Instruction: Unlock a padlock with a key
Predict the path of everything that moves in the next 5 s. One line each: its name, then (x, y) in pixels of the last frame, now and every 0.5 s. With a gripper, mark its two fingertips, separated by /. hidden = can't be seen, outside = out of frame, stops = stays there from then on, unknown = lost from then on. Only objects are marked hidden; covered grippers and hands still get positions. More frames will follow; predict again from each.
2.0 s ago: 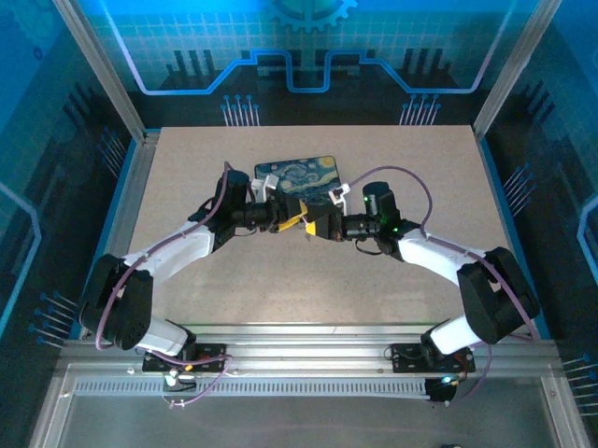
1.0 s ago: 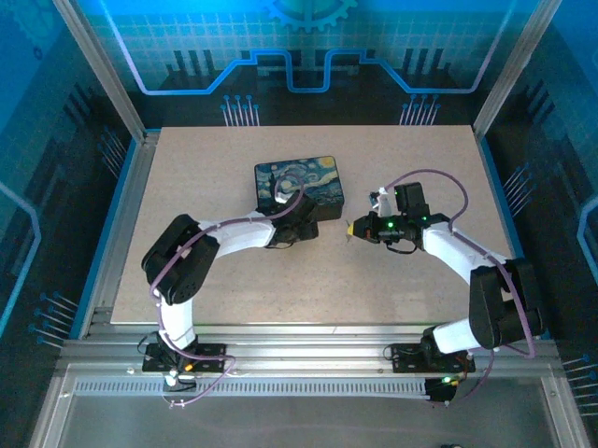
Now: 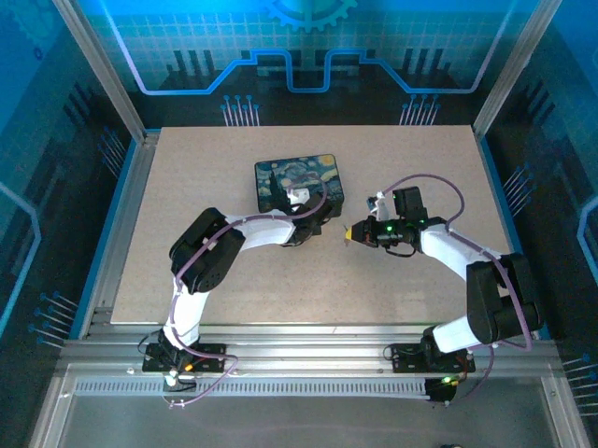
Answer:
black tin box with Starry Night lid: (299, 191) (296, 192) (294, 208) (293, 222) (292, 227) (292, 223) (292, 213) (292, 215) (293, 219) (298, 229) (302, 233)
small silver padlock: hidden hidden hidden (285, 238) (288, 235) (291, 223) (292, 200) (292, 204) (294, 208) (303, 218) (308, 222)
small silver keys on a ring: (347, 236) (348, 240) (345, 238) (348, 235) (349, 237) (346, 240) (343, 245) (330, 248) (318, 235) (331, 229) (335, 235)
robot's left gripper: (284, 213)/(294, 210) (279, 213)/(288, 212) (267, 219)/(276, 219) (266, 226)/(276, 228) (265, 227)/(278, 228) (262, 209)/(287, 207) (232, 181)/(260, 173) (240, 165)/(267, 155) (253, 185)/(277, 174) (266, 210)/(291, 200) (262, 185)/(289, 192)
robot's right gripper: (350, 234)/(350, 234) (350, 238)/(351, 238) (347, 237)/(347, 237) (351, 232)/(351, 233) (353, 234)/(353, 234) (349, 237)/(349, 237) (348, 241)/(349, 241) (330, 248)/(330, 248) (320, 231)/(320, 231) (333, 226)/(334, 226) (337, 230)/(338, 230)

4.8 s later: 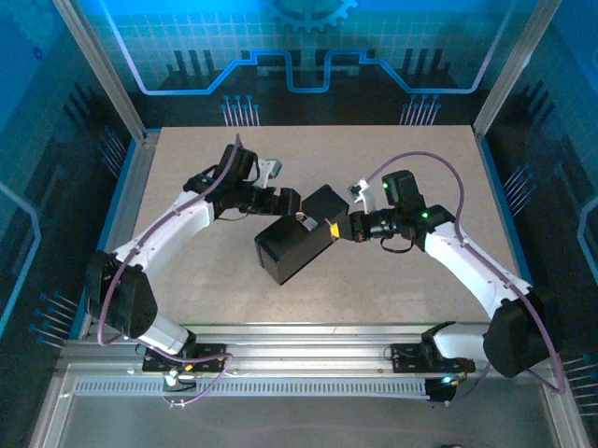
small silver keys on a ring: (333, 231) (339, 241) (342, 242) (338, 239) (335, 234) (332, 231) (331, 230) (329, 229) (327, 229) stops
robot's left gripper: (259, 202)/(286, 199) (284, 189)/(293, 214) (295, 205)/(291, 230) (303, 208)/(296, 228) (305, 215)/(300, 225) (306, 212)/(303, 220) stops
robot's right gripper: (335, 228)/(335, 228) (342, 239)/(342, 239) (346, 241)/(346, 241) (340, 235)/(340, 235) (338, 235)/(338, 235) (335, 231)/(335, 231) (332, 227)/(332, 227) (330, 226)/(330, 227) (329, 228)/(329, 228) (328, 230)/(328, 230) (326, 231)/(326, 231)

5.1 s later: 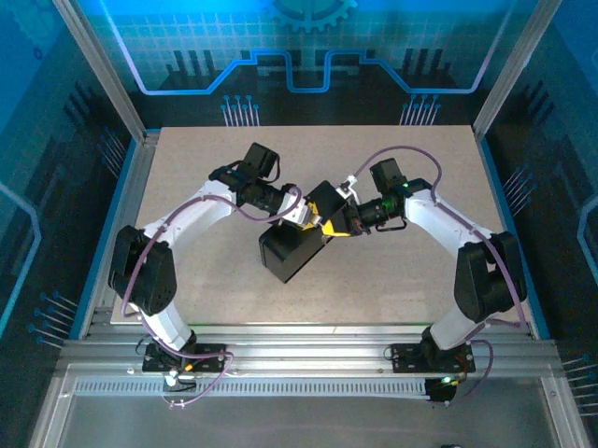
robot's right gripper: (326, 231)/(326, 231) (325, 231)/(325, 232) (327, 234)/(327, 234) (324, 230)/(324, 230) (320, 227)/(320, 227) (316, 222)/(317, 222) (316, 220)/(319, 224) (334, 223)/(339, 226) (330, 230)/(339, 225) (326, 237)/(333, 228) (325, 226)/(330, 219)

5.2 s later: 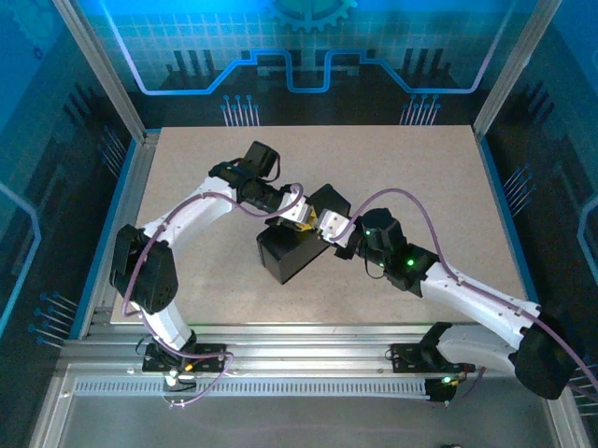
robot's right gripper: (324, 224)/(329, 216) (322, 226)/(327, 217) (321, 232)/(326, 223) (320, 228)/(322, 224) (320, 223)/(321, 223) (326, 218)/(326, 218) (349, 210)/(354, 213) (325, 230)/(331, 223) (322, 220)/(328, 212) (324, 216)/(325, 215) (327, 213)/(327, 213)

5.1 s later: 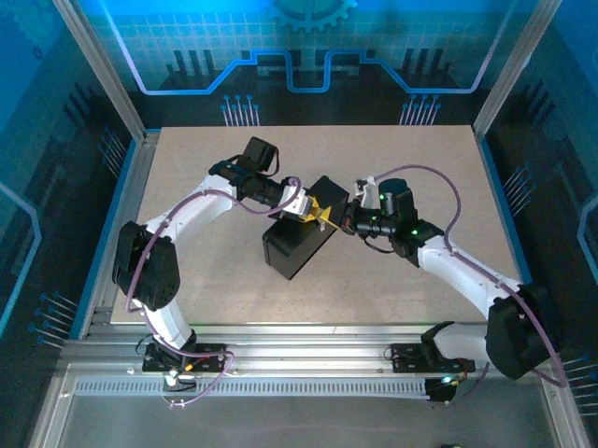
small silver keys on a ring: (322, 222) (325, 222) (323, 223) (321, 224) (319, 225) (317, 225) (317, 225) (316, 225) (318, 219) (325, 206) (326, 206)
robot's left gripper: (306, 206)/(304, 212) (307, 207)/(305, 214) (304, 211)/(303, 218) (303, 214)/(302, 220) (302, 215)/(300, 221) (301, 217)/(299, 223) (301, 217)/(299, 223) (301, 216)/(299, 222) (302, 214)/(300, 220) (307, 205)/(305, 216) (301, 190)/(302, 203)
robot's right gripper: (327, 211)/(327, 211) (332, 212)/(333, 214) (354, 196)/(356, 200) (331, 231)/(337, 222) (325, 219)/(330, 209) (319, 226)/(322, 216) (316, 226)/(319, 220) (319, 221)/(320, 218) (322, 216)/(322, 215) (329, 209)/(329, 209) (336, 205)/(341, 204)

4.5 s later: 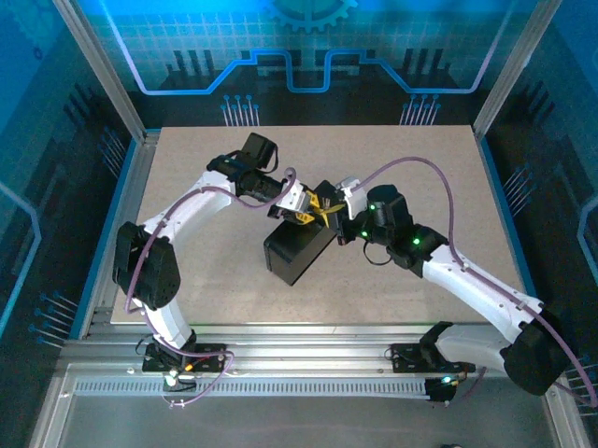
black tin box with Starry Night lid: (306, 231) (308, 228) (310, 225) (311, 222) (311, 222) (314, 217) (322, 210) stops
small silver padlock: (315, 211) (316, 209) (317, 207) (318, 206) (318, 206) (320, 201) (324, 193) (323, 189) hidden hidden hidden
robot's left gripper: (307, 205)/(305, 216) (301, 190)/(302, 203) (293, 173)/(300, 185) (277, 173)/(292, 182) (269, 188)/(284, 195) (279, 203)/(288, 208) (290, 212)/(297, 217) (291, 212)/(298, 218) (290, 211)/(299, 218) (279, 192)/(297, 200) (236, 176)/(269, 176)
robot's right gripper: (329, 209)/(329, 209) (336, 205)/(341, 204) (339, 196)/(348, 195) (326, 197)/(338, 191) (326, 205)/(333, 201) (332, 198)/(335, 197) (330, 190)/(333, 190) (328, 187)/(331, 187) (328, 181)/(331, 182) (364, 163)/(367, 165) (403, 204)/(405, 205)

